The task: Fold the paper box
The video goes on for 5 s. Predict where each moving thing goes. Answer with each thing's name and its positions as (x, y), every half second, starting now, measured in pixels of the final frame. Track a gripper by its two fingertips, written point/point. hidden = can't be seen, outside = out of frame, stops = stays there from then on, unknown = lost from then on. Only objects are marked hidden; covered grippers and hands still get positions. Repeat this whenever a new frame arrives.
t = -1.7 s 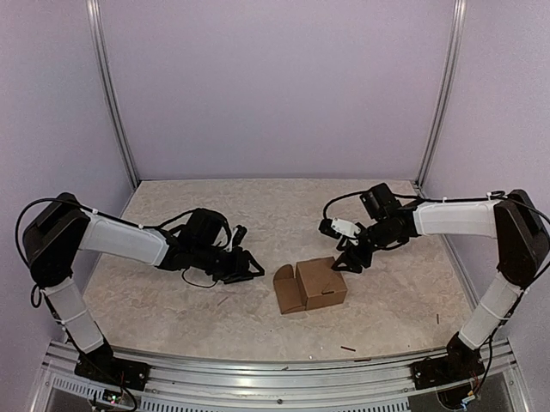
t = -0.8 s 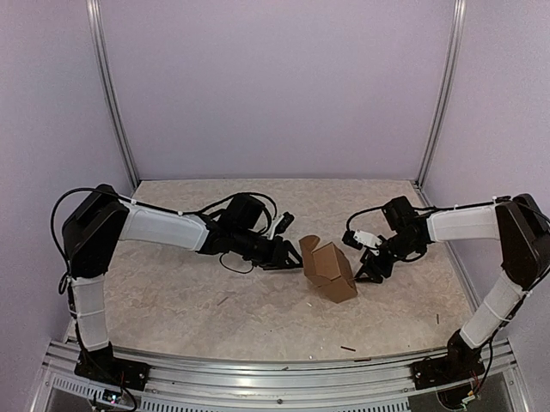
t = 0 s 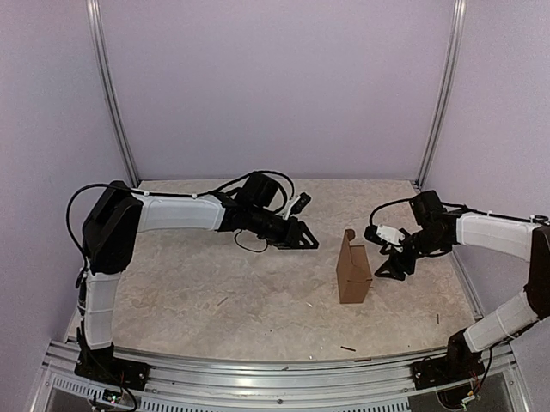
brown cardboard box: (353, 271) (343, 277) (332, 282) (328, 284) (328, 284) (328, 284) (328, 283) (329, 278) stops
robot's left gripper: (309, 248)/(317, 247) (279, 285)/(288, 291) (270, 262)/(280, 269) (284, 289)/(293, 298) (297, 293)/(306, 303) (301, 290)/(310, 300) (301, 289)/(309, 299) (301, 291)/(309, 301) (296, 288)/(305, 298) (292, 293)/(301, 304) (302, 285)/(311, 295)
robot's right gripper: (377, 274)/(382, 253) (371, 294)/(371, 276) (347, 321)/(342, 299) (370, 266)/(377, 235) (355, 253)/(361, 233) (343, 262)/(346, 251) (339, 260)/(340, 256) (335, 248)/(335, 248) (337, 255)/(341, 248) (361, 241)/(367, 231) (354, 248)/(359, 239)

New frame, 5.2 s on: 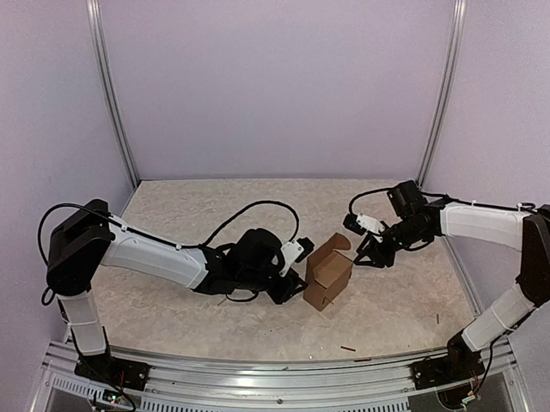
brown cardboard box: (328, 274) (318, 276) (319, 278) (319, 278) (315, 280) (315, 280) (316, 281) (318, 281) (321, 283) stops
robot's left gripper: (296, 276)/(305, 286) (281, 250)/(290, 259) (262, 246)/(274, 256) (292, 248)/(300, 257) (291, 260)/(292, 261) (296, 256)/(297, 257) (298, 254)/(299, 255) (301, 255)/(302, 256) (306, 258)/(307, 259) stops
robot's right gripper: (355, 262)/(358, 252) (347, 287)/(346, 274) (367, 283)/(366, 268) (354, 268)/(353, 253) (343, 273)/(342, 257) (343, 281)/(342, 262) (341, 286)/(340, 266) (338, 281)/(338, 265) (342, 291)/(342, 274) (343, 291)/(343, 274) (346, 293)/(346, 276)

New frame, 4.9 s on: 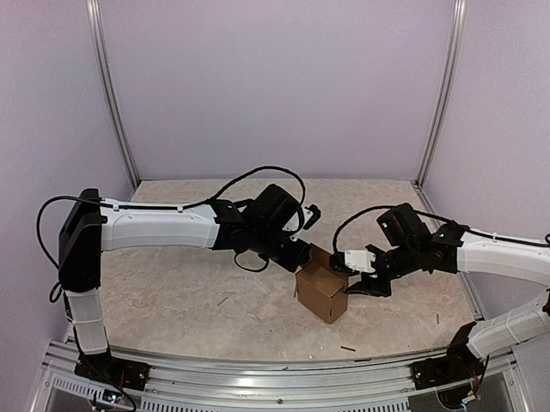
brown cardboard box: (322, 284) (324, 286) (326, 288) (327, 289) (327, 289) (327, 290) (328, 290) stops
robot's left gripper: (306, 260)/(307, 261) (307, 261)/(308, 262) (310, 263)/(311, 264) (311, 264)/(312, 265) (311, 264)/(312, 265) (312, 265)/(313, 265) (313, 266)/(314, 267) (312, 267)/(313, 267) (313, 267)/(314, 268) (314, 267)/(315, 268) (317, 268)/(318, 269)

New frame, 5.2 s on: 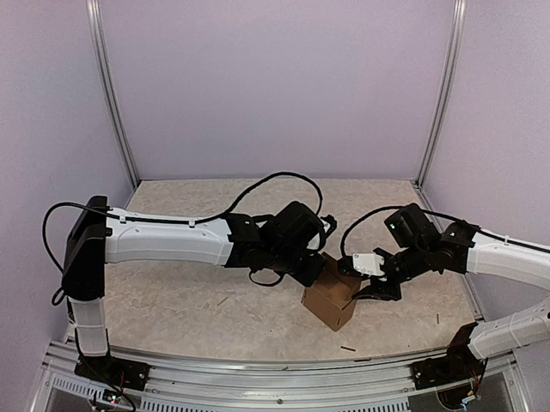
robot's right gripper: (355, 296)/(354, 280) (356, 298)/(355, 282) (356, 298)/(355, 282) (356, 297)/(356, 282) (357, 297)/(356, 281) (362, 301)/(360, 282) (365, 281)/(363, 262) (368, 248)/(362, 232) (364, 300)/(351, 288) (356, 311)/(344, 300) (354, 309)/(349, 303)

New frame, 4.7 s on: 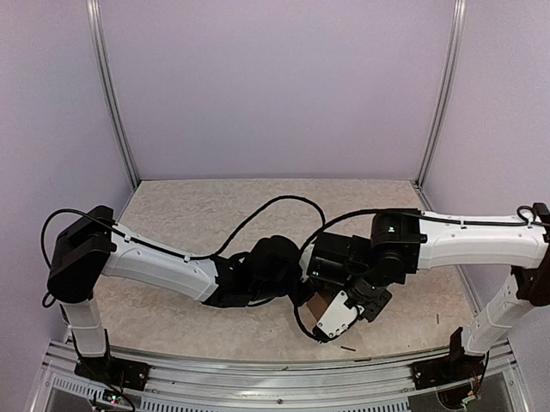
robot's left gripper: (322, 275)/(323, 276) (323, 275)/(323, 276) (323, 275)/(323, 276) (323, 275)/(324, 276) (323, 276)/(324, 277) (321, 276)/(321, 277) (318, 275)/(319, 276) (313, 275)/(315, 277) (307, 270)/(313, 278) (304, 270)/(314, 283) (289, 257)/(302, 272)
robot's right gripper: (353, 309)/(344, 300) (354, 310)/(349, 306) (352, 311)/(351, 310) (350, 312)/(350, 312) (349, 312)/(349, 312) (348, 312)/(347, 312) (347, 312)/(346, 311) (345, 311)/(343, 310) (340, 315)/(334, 307) (336, 311)/(326, 298) (344, 279)/(335, 265)

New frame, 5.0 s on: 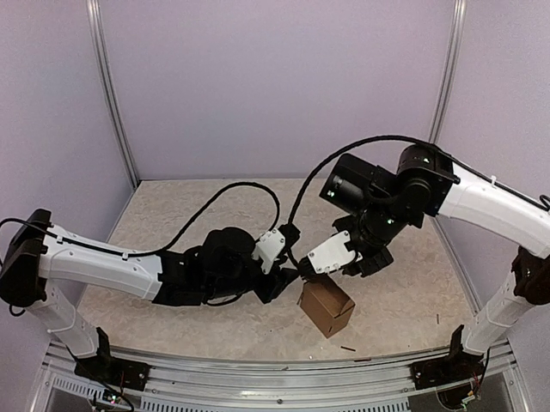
robot's left gripper: (286, 260)/(299, 274) (284, 293)/(288, 297) (299, 296)/(300, 296) (316, 293)/(316, 294) (319, 292)/(319, 293) (322, 291)/(322, 291) (325, 288)/(325, 289) (327, 288)/(327, 289) (327, 287)/(327, 288) (324, 288)/(325, 288) (306, 296)/(306, 297)
robot's right gripper: (345, 272)/(338, 258) (344, 267)/(340, 259) (342, 264)/(339, 257) (336, 274)/(334, 268) (337, 283)/(334, 278) (335, 282)/(332, 275) (335, 282)/(331, 275) (335, 284)/(331, 276) (331, 289)/(328, 280) (329, 290)/(326, 281) (328, 293)/(326, 284)

